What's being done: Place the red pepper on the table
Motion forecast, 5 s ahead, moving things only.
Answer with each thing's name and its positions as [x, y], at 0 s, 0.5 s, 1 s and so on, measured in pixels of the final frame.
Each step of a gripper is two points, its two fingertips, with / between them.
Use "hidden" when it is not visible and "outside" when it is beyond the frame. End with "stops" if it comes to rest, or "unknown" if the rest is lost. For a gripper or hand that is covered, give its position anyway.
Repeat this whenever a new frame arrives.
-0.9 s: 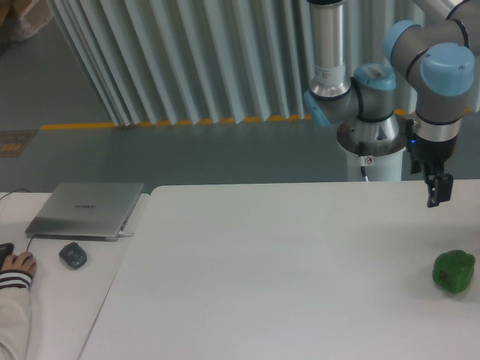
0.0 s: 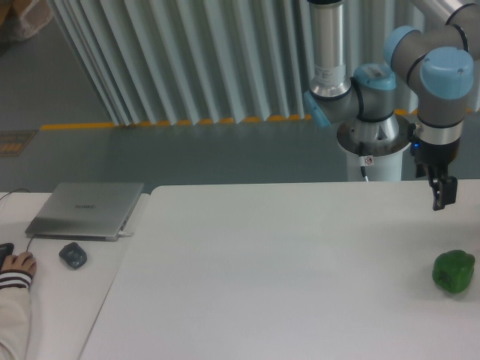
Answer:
gripper: [437, 207]/[420, 177] [454, 211]/[434, 183] outside outside outside outside outside outside outside outside outside

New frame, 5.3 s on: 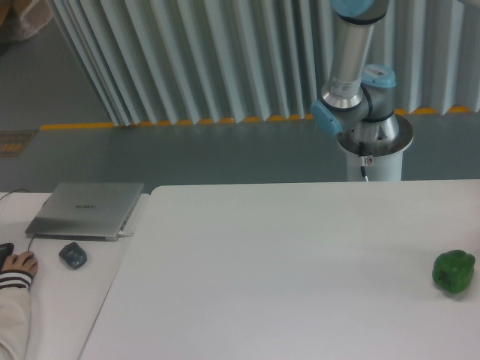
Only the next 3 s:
red bell pepper: hidden hidden [397, 246] [381, 263] [381, 269] [384, 272] [387, 272]
gripper: outside [443, 220]/[443, 220] [389, 246]/[389, 246] [382, 263]/[382, 263] [381, 269]/[381, 269] [390, 271]/[384, 266] [407, 278]/[377, 253]

